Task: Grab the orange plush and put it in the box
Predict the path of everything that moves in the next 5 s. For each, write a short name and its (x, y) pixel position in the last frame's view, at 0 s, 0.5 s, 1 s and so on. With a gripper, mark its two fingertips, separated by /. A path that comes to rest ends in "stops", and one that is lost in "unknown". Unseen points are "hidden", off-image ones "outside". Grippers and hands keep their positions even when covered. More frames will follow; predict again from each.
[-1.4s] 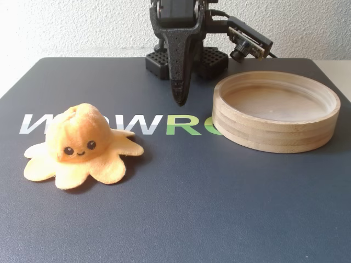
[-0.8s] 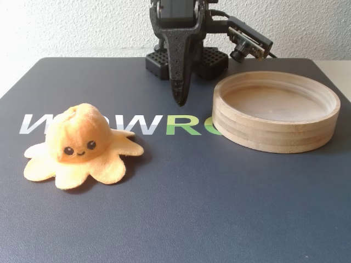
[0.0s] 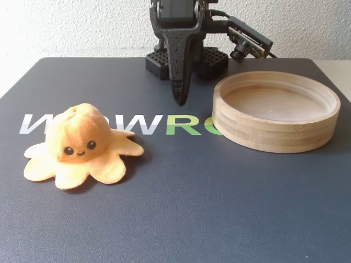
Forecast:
orange octopus plush: (82, 147) (82, 149) (81, 150) (81, 152) (84, 156) (85, 157) (93, 156) (118, 146) (177, 113) (260, 64) (276, 72)
black robot gripper: (180, 106)/(180, 102) (120, 114)/(148, 107) (60, 122)/(116, 111) (0, 130)/(83, 115) (47, 123)/(80, 118) (27, 126)/(95, 119) (37, 131)/(110, 122) (94, 123)/(125, 116) (160, 93)/(174, 88) (246, 53)/(256, 50) (238, 43)/(259, 45)

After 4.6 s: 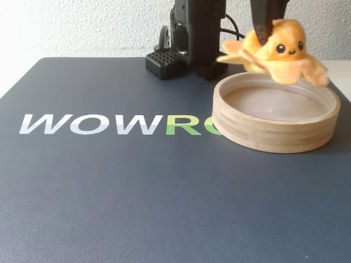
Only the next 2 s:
orange octopus plush: (277, 54) (276, 76) (274, 98) stops
black robot gripper: (263, 45)/(273, 42) (231, 43)/(256, 46) (200, 41)/(239, 49) (155, 52)/(167, 55) (167, 59)/(171, 59)

